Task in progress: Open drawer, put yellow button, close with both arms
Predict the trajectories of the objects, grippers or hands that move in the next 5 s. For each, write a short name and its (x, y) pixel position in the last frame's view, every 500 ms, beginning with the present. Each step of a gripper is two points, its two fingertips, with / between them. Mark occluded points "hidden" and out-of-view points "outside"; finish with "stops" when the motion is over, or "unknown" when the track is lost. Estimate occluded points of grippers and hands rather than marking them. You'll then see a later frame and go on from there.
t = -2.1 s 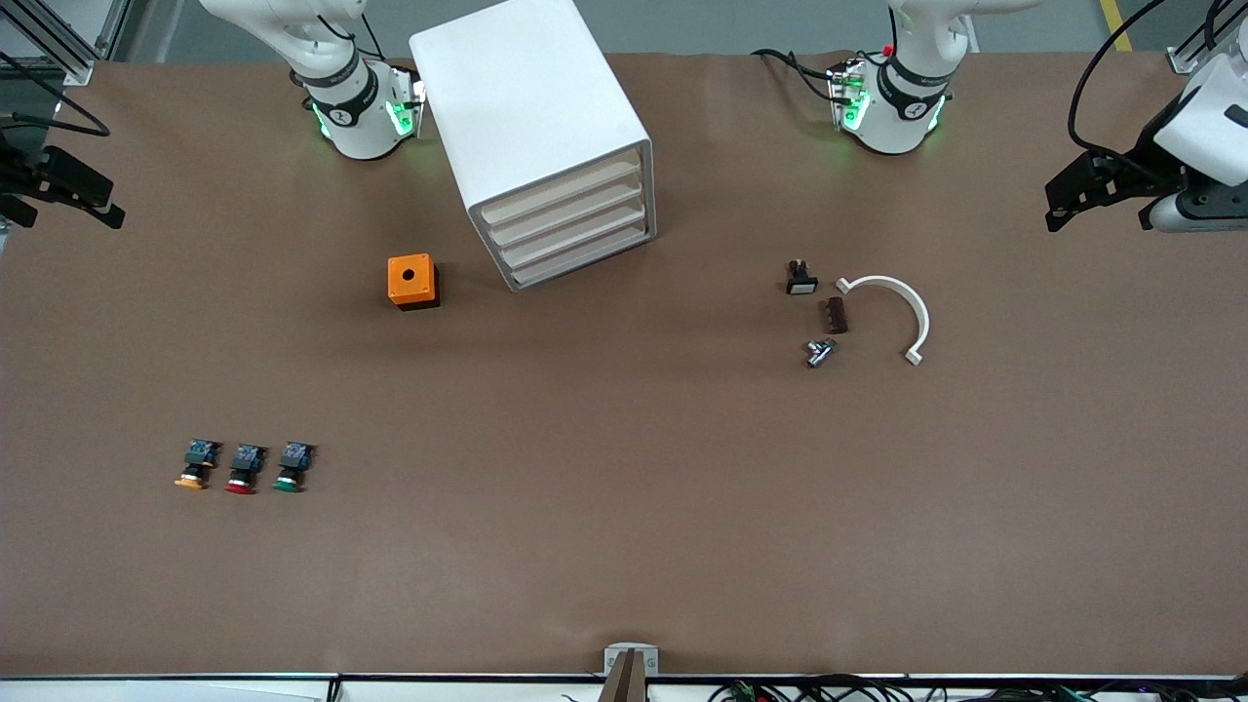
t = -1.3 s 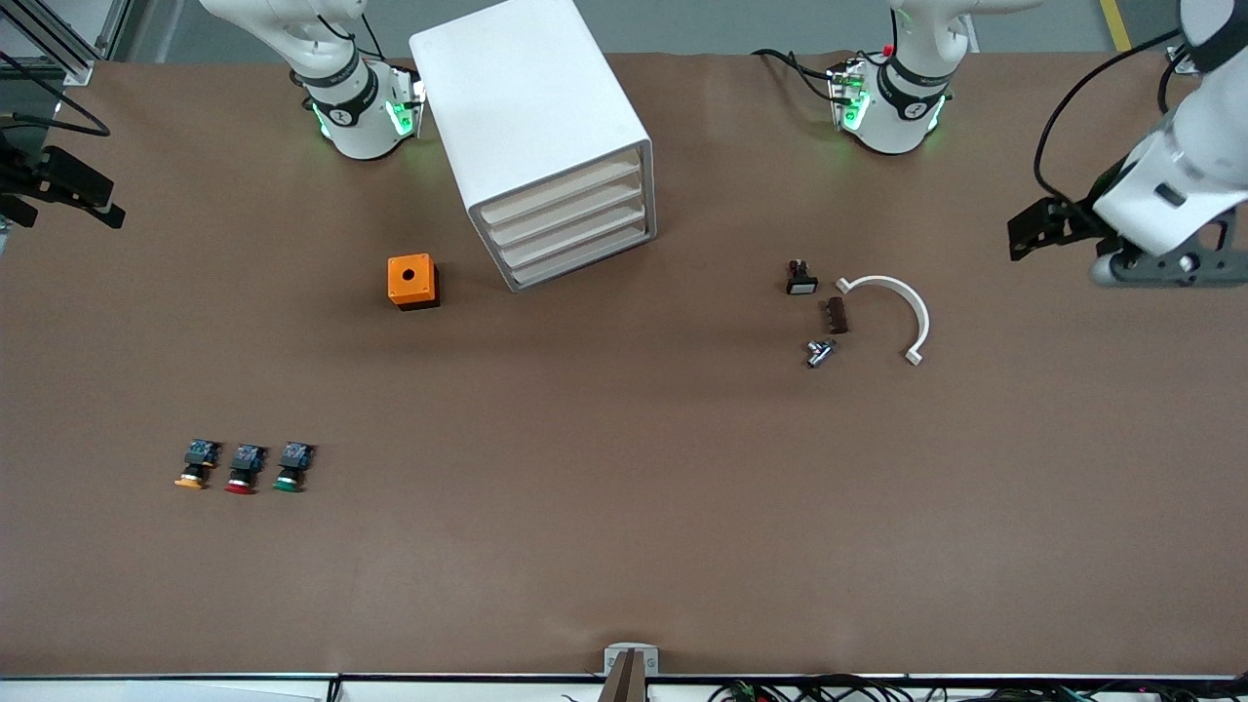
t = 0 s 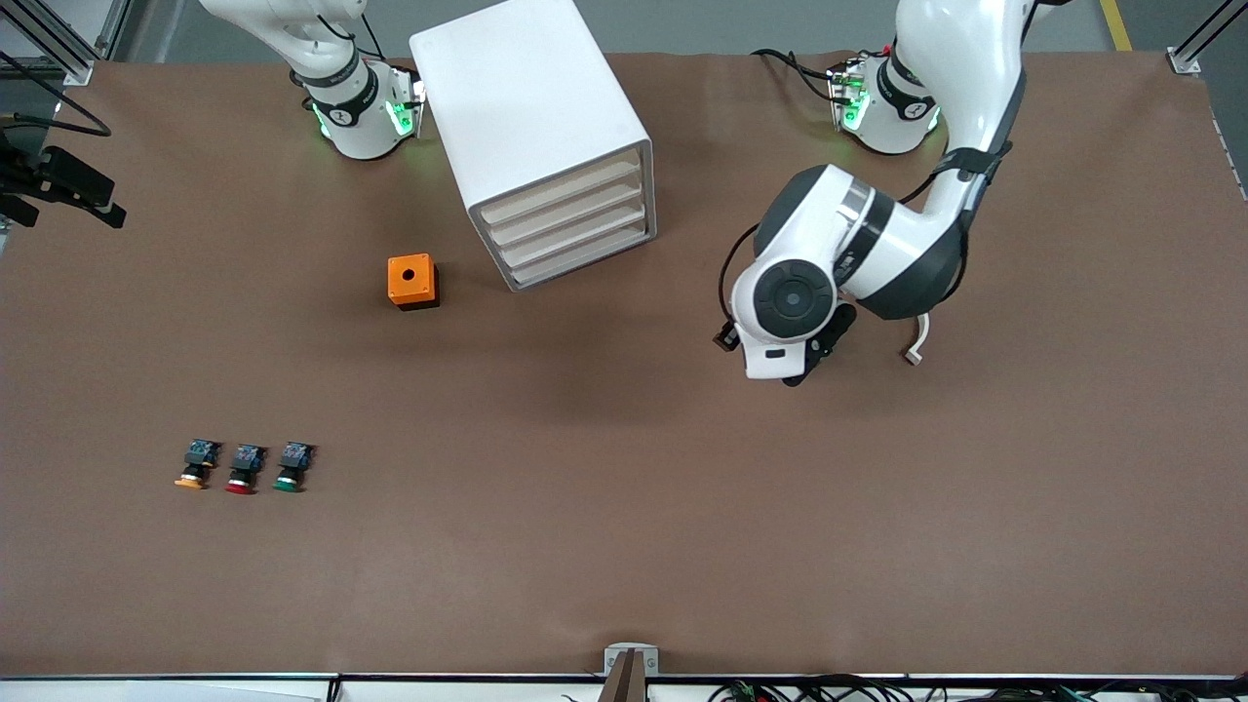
robot's left gripper: (732, 326)/(771, 280) (701, 314)/(725, 261) (686, 302)/(696, 244) (665, 282)/(661, 225) (642, 265)/(630, 212) (619, 243)/(607, 191) (623, 248)/(608, 197) (591, 228)/(574, 181) (584, 225)/(567, 180) (582, 223)/(565, 179) (572, 206)/(565, 186)

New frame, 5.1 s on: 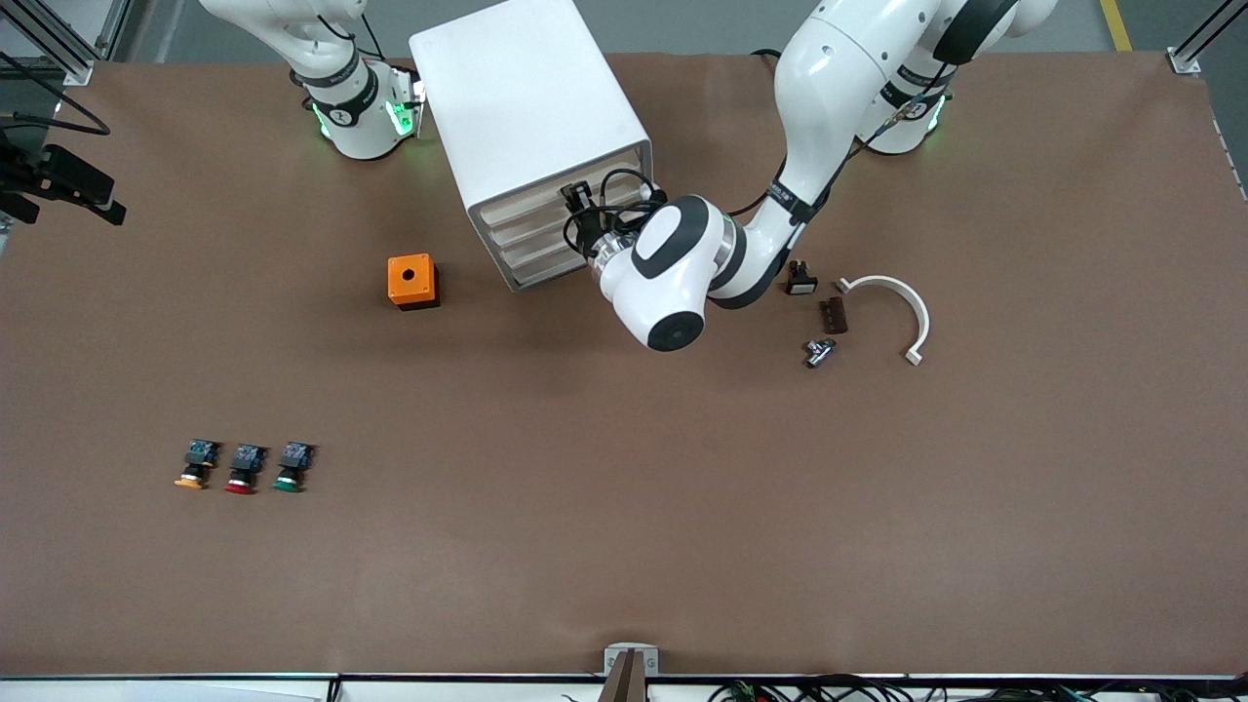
white drawer: (538, 127) (551, 158) (580, 219) (587, 238) stops
robot's left gripper: (570, 203)/(564, 187) (578, 222)/(576, 216) (619, 287)/(617, 280) (640, 328)/(632, 301) (720, 406)/(708, 350) (818, 451)/(808, 381) (914, 465)/(906, 395) (973, 462)/(977, 395) (983, 445)/(1017, 393) (981, 414)/(1037, 380) (989, 374)/(1050, 344)
robot's right gripper: (39, 216)/(119, 217) (38, 216)/(119, 218) (41, 228)/(121, 230) (41, 284)/(123, 288) (82, 369)/(154, 374) (118, 419)/(175, 429) (168, 447)/(218, 458) (163, 456)/(213, 465) (168, 455)/(217, 463) (172, 452)/(220, 460) (190, 455)/(211, 458)

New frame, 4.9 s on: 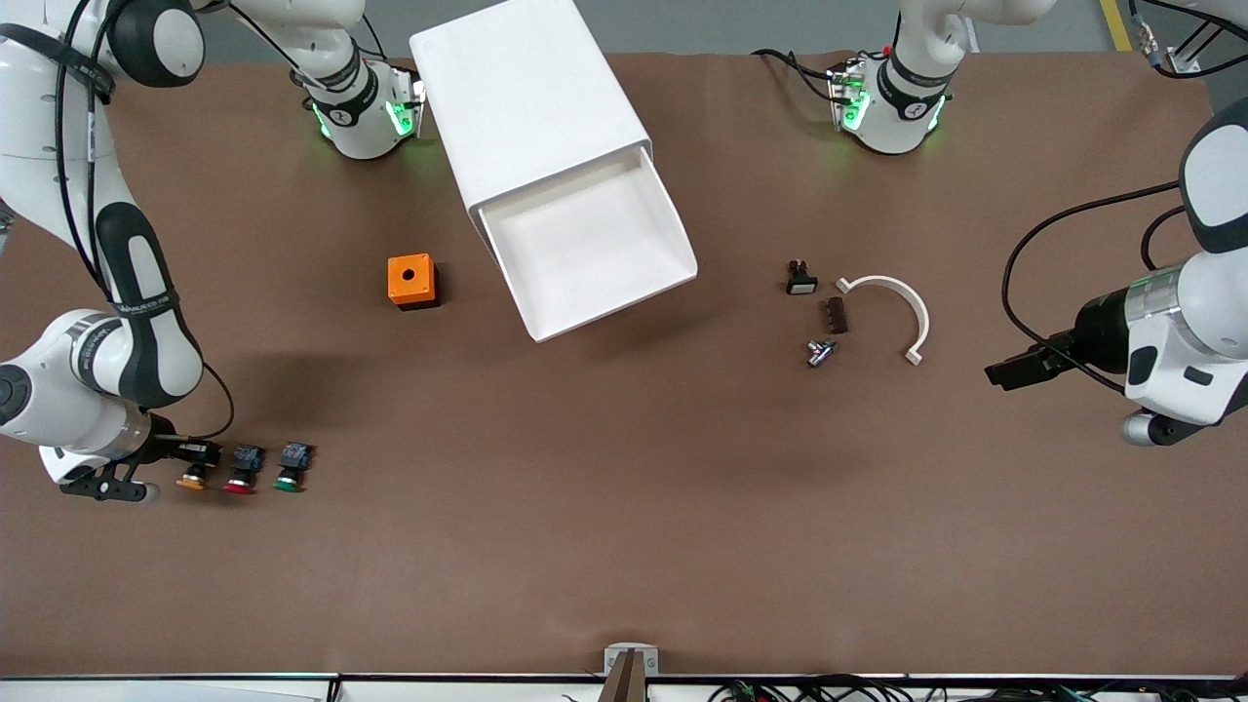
yellow push button: (199, 464) (203, 455) (250, 378) (299, 299) (410, 246) (521, 231) (587, 234) (609, 241) (611, 250) stops
robot's left gripper: (992, 377)/(1052, 347) (971, 346)/(1040, 321) (982, 300)/(1051, 279) (986, 292)/(1058, 275) (973, 291)/(1044, 282) (925, 295)/(997, 291) (905, 298)/(976, 296) (899, 296)/(970, 295) (868, 290)/(938, 284) (812, 299)/(880, 291) (714, 358)/(774, 344)
robot's right gripper: (189, 455)/(212, 458) (194, 444)/(215, 447) (200, 375)/(222, 385) (281, 278)/(302, 296) (438, 214)/(456, 235) (538, 207)/(552, 228) (592, 220)/(604, 240) (610, 228)/(622, 247) (609, 234)/(625, 262) (562, 232)/(596, 280) (390, 267)/(446, 307)

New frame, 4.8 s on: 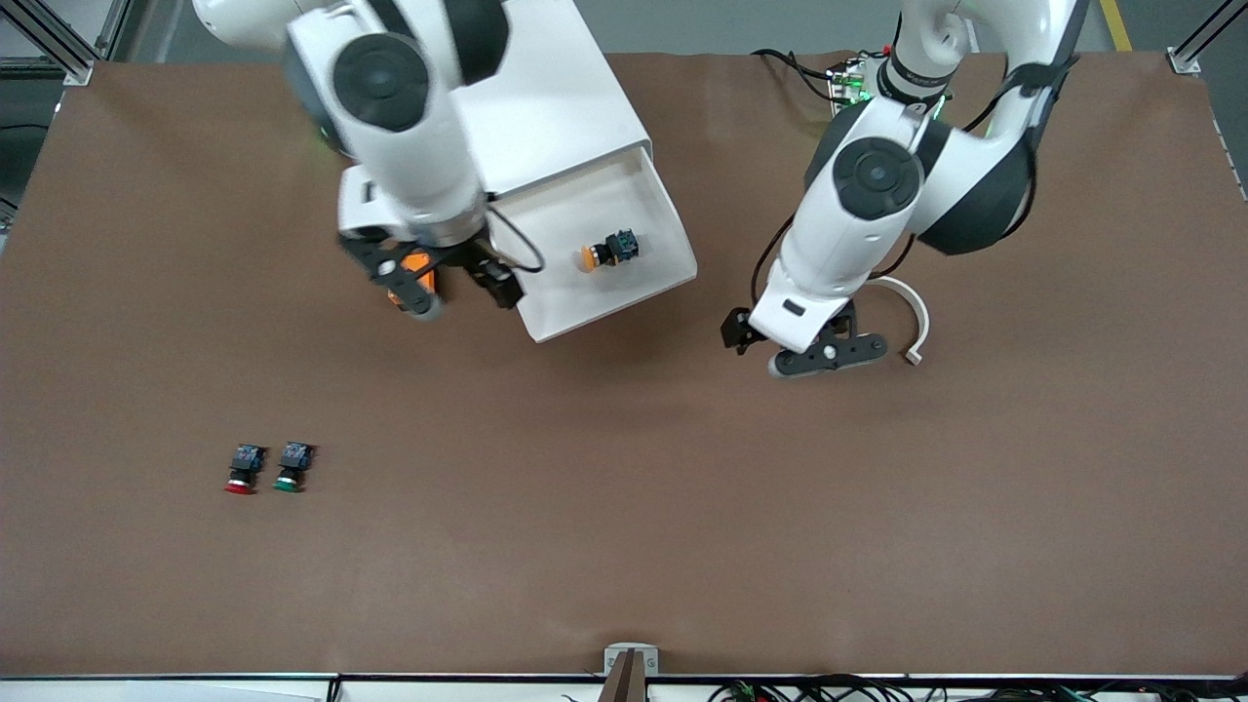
white drawer: (587, 238) (587, 238) (570, 200) (553, 162) (540, 130) stops
robot's left gripper: (743, 345)/(805, 334) (648, 353)/(703, 334) (599, 316)/(652, 296) (562, 250)/(613, 229) (547, 221)/(596, 198) (551, 214)/(600, 190) (569, 237)/(618, 213) (710, 342)/(763, 307) (872, 369)/(934, 332) (994, 331)/(1069, 306) (1054, 249)/(1138, 239)
robot's right gripper: (458, 254)/(507, 298) (252, 293)/(318, 320) (115, 306)/(188, 314) (88, 305)/(161, 313) (61, 305)/(134, 309) (39, 304)/(114, 309) (7, 278)/(88, 282) (32, 240)/(108, 241) (42, 230)/(119, 229) (49, 229)/(126, 227) (51, 226)/(128, 223)

